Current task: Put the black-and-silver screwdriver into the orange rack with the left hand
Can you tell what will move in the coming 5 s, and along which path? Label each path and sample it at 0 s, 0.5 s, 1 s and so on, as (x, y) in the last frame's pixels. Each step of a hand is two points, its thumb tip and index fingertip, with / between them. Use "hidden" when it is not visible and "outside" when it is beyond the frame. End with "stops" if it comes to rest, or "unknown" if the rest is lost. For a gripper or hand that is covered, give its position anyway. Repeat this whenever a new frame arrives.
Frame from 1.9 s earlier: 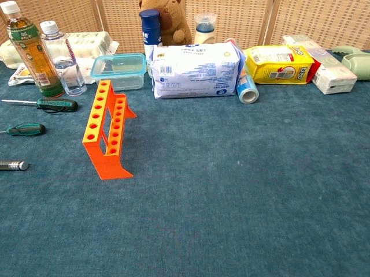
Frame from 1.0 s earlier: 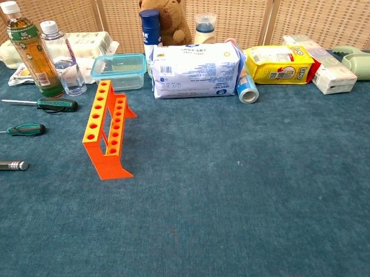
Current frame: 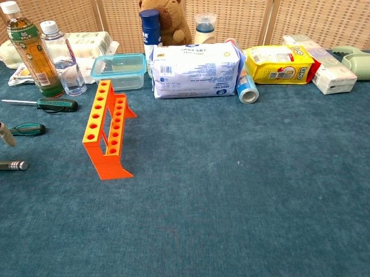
black-and-silver screwdriver: (13, 166) (13, 166) (12, 166) (11, 166) (8, 161) (5, 139) (7, 120) (9, 99) (19, 92) (28, 86) (37, 89)
left robot hand: (0, 164)/(13, 145) (1, 172)/(18, 157) (4, 172)/(20, 159) (2, 172)/(18, 162) (1, 170)/(16, 162) outside outside outside (0, 72)/(0, 52) (0, 72)/(9, 52) (6, 78)/(22, 59)

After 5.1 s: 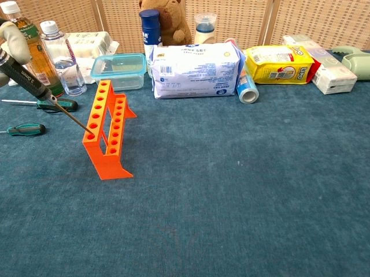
black-and-silver screwdriver: (38, 90) (40, 93) (48, 94) (66, 103) (76, 109) (72, 106) (70, 107) (75, 106) (79, 113) (87, 127) (90, 126)
orange rack: (108, 132) (108, 132) (108, 132) (110, 131) (117, 130) (113, 132) stops
left robot hand: (7, 79)/(24, 61) (9, 81)/(27, 63) (20, 81)/(37, 65) (45, 91)/(59, 77) (58, 104)/(71, 92) (52, 98)/(66, 87) (50, 98)/(64, 89) (58, 96)/(72, 89) (62, 103)/(77, 97) (73, 116)/(87, 112) (77, 115)/(91, 111)

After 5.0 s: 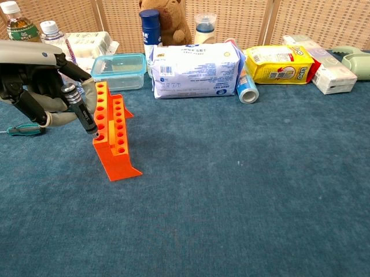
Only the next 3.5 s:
black-and-silver screwdriver: (90, 126) (89, 125) (94, 130) (95, 130) stops
left robot hand: (77, 115)/(91, 111) (73, 114)/(93, 105) (75, 114)/(105, 93) (56, 101)/(96, 53) (46, 84)/(88, 25) (60, 97)/(100, 40) (69, 98)/(107, 42) (65, 90)/(103, 30)

